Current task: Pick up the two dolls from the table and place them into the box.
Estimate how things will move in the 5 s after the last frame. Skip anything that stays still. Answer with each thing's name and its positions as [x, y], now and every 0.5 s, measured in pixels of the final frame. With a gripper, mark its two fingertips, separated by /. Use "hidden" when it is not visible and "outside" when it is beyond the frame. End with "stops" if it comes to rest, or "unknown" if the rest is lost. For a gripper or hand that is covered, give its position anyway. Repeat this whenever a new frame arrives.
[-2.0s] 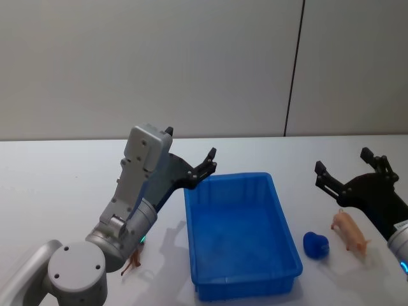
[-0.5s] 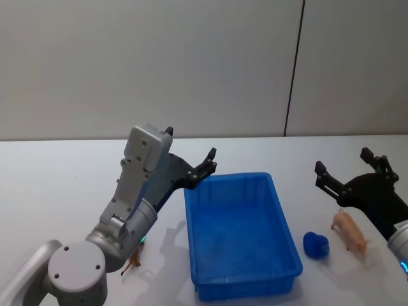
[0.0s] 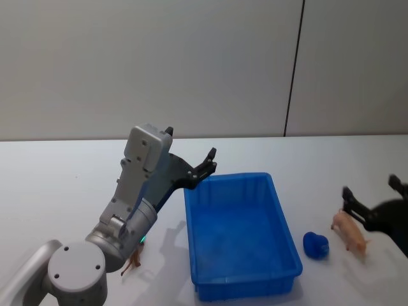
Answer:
pink toy pig: [350, 233] [350, 233] [350, 233] [350, 233] [350, 232] [348, 223] [344, 203] [327, 175] [297, 186] [266, 224] [231, 258]
robot's right gripper: [345, 193]/[389, 181] [363, 240]/[406, 228] [346, 252]/[386, 238] [336, 246]/[373, 231] [339, 240]/[364, 230] [343, 237]/[357, 232] [338, 216]/[352, 211] [320, 179]/[335, 174] [284, 172]/[298, 165] [260, 196]/[273, 190] [242, 220]/[272, 205]

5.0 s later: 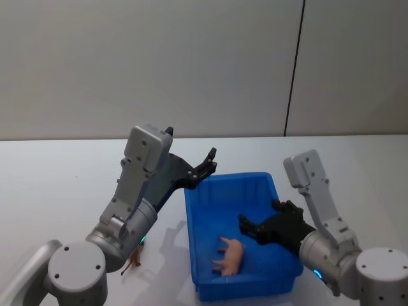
robot's right gripper: [242, 220]/[272, 205] [254, 200]/[290, 185] [300, 184]/[339, 174] [319, 215]/[357, 207] [321, 264]/[357, 253] [311, 277]/[345, 262] [309, 272]/[343, 258] [304, 251]/[339, 238] [301, 239]/[337, 227] [307, 243]/[343, 231] [303, 248]/[338, 234]

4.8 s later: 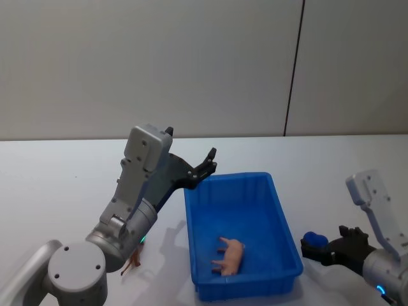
pink toy pig: [231, 258] [231, 258] [231, 258] [231, 258] [231, 258] [231, 258] [231, 258] [231, 258] [227, 259] [222, 260] [222, 260]
blue toy duck: [316, 245] [316, 245] [316, 245] [316, 245] [320, 231] [325, 201] [303, 179] [275, 202] [257, 244] [258, 271] [258, 271]
robot's right gripper: [304, 246]/[340, 232] [302, 253]/[336, 239] [301, 256]/[333, 243] [307, 254]/[326, 246] [311, 246]/[326, 240] [317, 211]/[330, 206] [299, 181]/[308, 177] [272, 195]/[278, 193] [242, 231]/[262, 222] [232, 243]/[265, 230] [256, 207]/[290, 197]

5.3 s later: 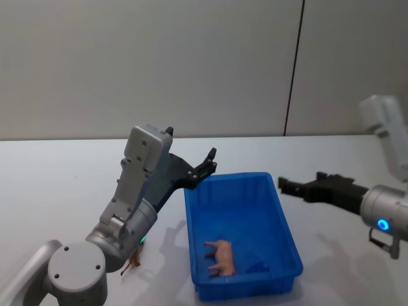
brown toy lion: [134, 236] [134, 236] [134, 236] [134, 236] [134, 236] [133, 233] [133, 231] [132, 228] [137, 201] [159, 180] [190, 166]
robot's left gripper: [171, 129]/[212, 149] [162, 139]/[203, 159] [132, 173]/[173, 187] [109, 215]/[151, 222] [108, 237]/[146, 239] [113, 236]/[151, 237] [121, 235]/[146, 236] [127, 233]/[140, 233] [129, 207]/[142, 208] [153, 170]/[166, 172] [188, 157]/[199, 160]
robot's right gripper: [282, 184]/[318, 177] [338, 149]/[377, 151] [394, 124]/outside outside outside stops

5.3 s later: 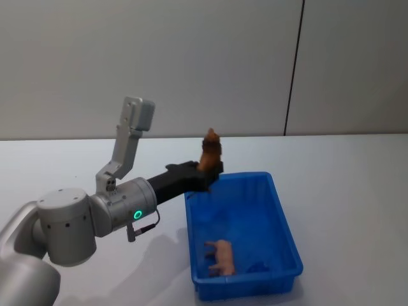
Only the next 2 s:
brown toy lion: [209, 158] [222, 184] [234, 210] [244, 230] [244, 230]
robot's left gripper: [208, 161]/[219, 164] [237, 180]/[250, 185] [240, 180]/[263, 188] [230, 154]/[256, 164] [211, 115]/[242, 127]

